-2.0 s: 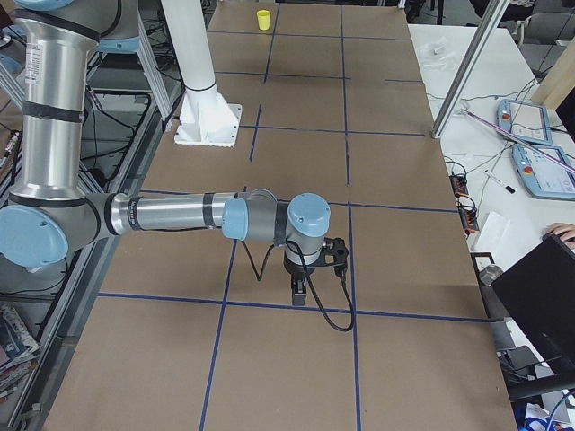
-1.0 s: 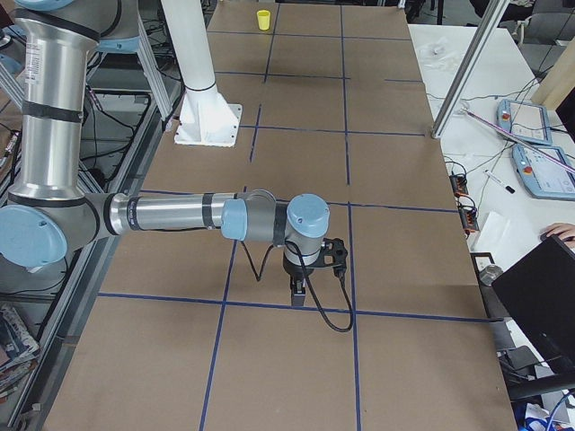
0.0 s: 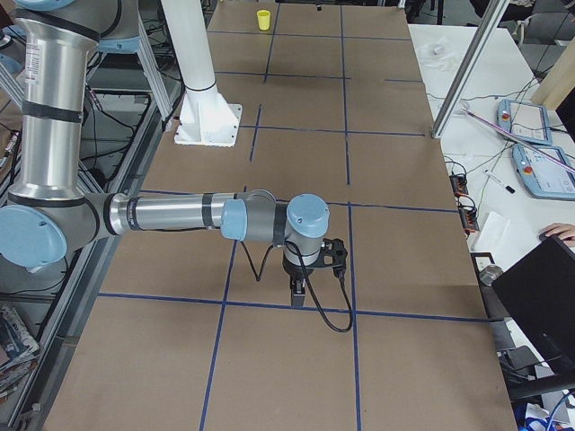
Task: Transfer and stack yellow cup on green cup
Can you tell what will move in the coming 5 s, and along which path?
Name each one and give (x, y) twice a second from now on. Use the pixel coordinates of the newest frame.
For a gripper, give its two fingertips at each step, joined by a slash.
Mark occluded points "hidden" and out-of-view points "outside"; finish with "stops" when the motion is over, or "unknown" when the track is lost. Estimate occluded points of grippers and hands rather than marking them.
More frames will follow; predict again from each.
robot's left gripper: (315, 1)/(317, 10) (303, 11)/(309, 22) (293, 11)/(303, 21) (282, 7)/(295, 15) (265, 14)/(279, 18) (260, 20)/(274, 19) (251, 22)/(266, 22) (250, 22)/(264, 22) (250, 21)/(265, 22) stops

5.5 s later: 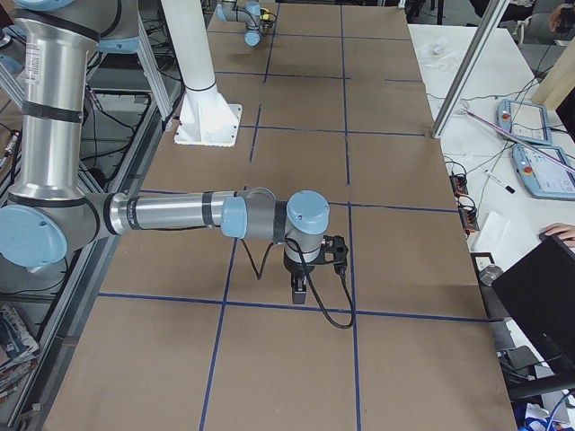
yellow cup: (264, 17) (273, 11) (281, 5) hidden hidden hidden hidden hidden (380, 31) (368, 56) (362, 68)
robot's left gripper: (253, 17)/(267, 19) (258, 16)/(268, 17) (272, 6)/(282, 7) outside outside outside outside (390, 1)/(393, 8) (378, 38)/(379, 46) (370, 60)/(371, 68) (366, 71)/(367, 81)
robot's right gripper: (296, 267)/(297, 298) (296, 267)/(297, 298) (295, 267)/(296, 298) (295, 268)/(296, 299) (295, 269)/(296, 300) (296, 267)/(297, 298) (296, 264)/(298, 295) (305, 254)/(310, 283) (324, 225)/(332, 252) (348, 176)/(355, 201) (355, 125)/(358, 147)

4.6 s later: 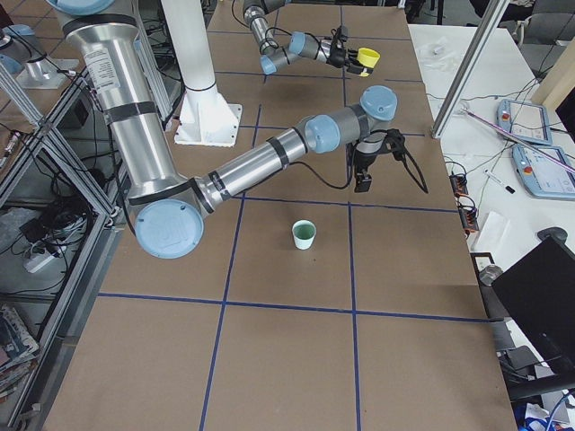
yellow cup: (366, 61) (361, 70) (357, 79) (353, 87) stops
robot's left gripper: (370, 62)/(371, 70) (365, 74)/(366, 83) (362, 82)/(362, 92) (357, 87)/(357, 98) stops
robot's right gripper: (351, 164)/(357, 188) (356, 118)/(359, 139) (371, 90)/(372, 109) (370, 66)/(369, 82) (366, 66)/(365, 81) (365, 68)/(364, 83) (361, 72)/(361, 85) (352, 83)/(352, 95) (351, 87)/(351, 96) stops

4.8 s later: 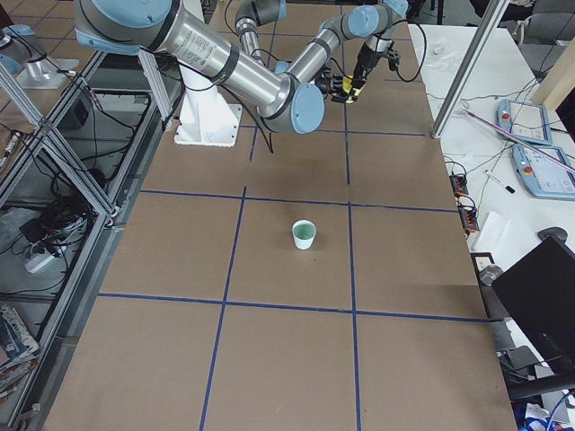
yellow cup: (352, 88) (352, 88) (352, 88) (353, 86) (355, 84) (369, 61) (370, 68) (363, 83) (349, 103) (330, 140) (319, 173)
robot's left gripper: (356, 87)/(356, 97) (356, 87)/(356, 98) (356, 87)/(356, 98) (355, 86)/(356, 99) (355, 85)/(355, 99) (354, 86)/(354, 101) (357, 84)/(357, 99) (367, 64)/(366, 78) (369, 61)/(368, 74) (366, 64)/(366, 76) (366, 65)/(365, 76)
robot's right gripper: (351, 88)/(351, 94) (351, 88)/(351, 94) (351, 89)/(351, 93) (351, 91)/(351, 91) (354, 86)/(354, 87) (370, 62)/(370, 62) (374, 66)/(374, 67) (366, 86)/(365, 86) (349, 105)/(349, 105) (330, 142)/(330, 143) (314, 188)/(315, 189)

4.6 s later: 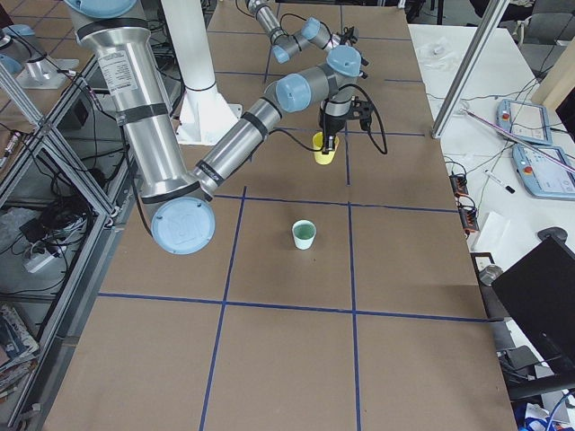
yellow cup: (325, 148) (317, 180) (309, 211) (306, 223) (304, 231) hidden hidden hidden hidden (305, 231) (305, 231)
robot's left gripper: (366, 64)/(366, 76) (366, 65)/(365, 76) (365, 65)/(364, 77) (365, 66)/(364, 78) (364, 66)/(363, 78) (361, 71)/(359, 82) (358, 68)/(355, 80) (356, 46)/(351, 57) (348, 19)/(347, 27) (335, 10)/(332, 18) (322, 1)/(320, 9)
robot's right gripper: (325, 153)/(325, 154) (313, 196)/(313, 196) (311, 218)/(311, 218) (310, 224)/(310, 225) (310, 219)/(313, 234) (309, 214)/(315, 238) (300, 238)/(306, 265) (282, 262)/(284, 292) (279, 265)/(280, 295) stops

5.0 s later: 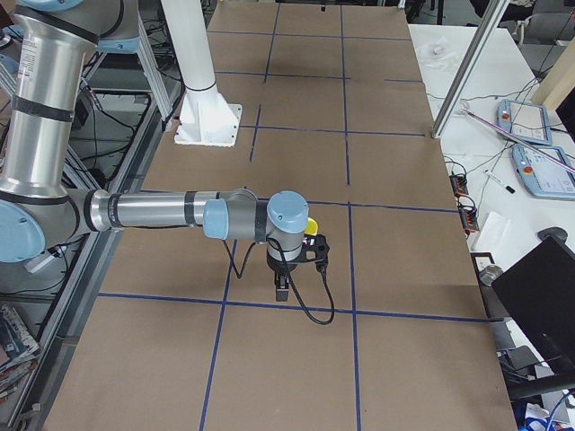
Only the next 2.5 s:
robot's left gripper: (323, 2)/(321, 10) outside/(312, 4) outside/(309, 3) stops

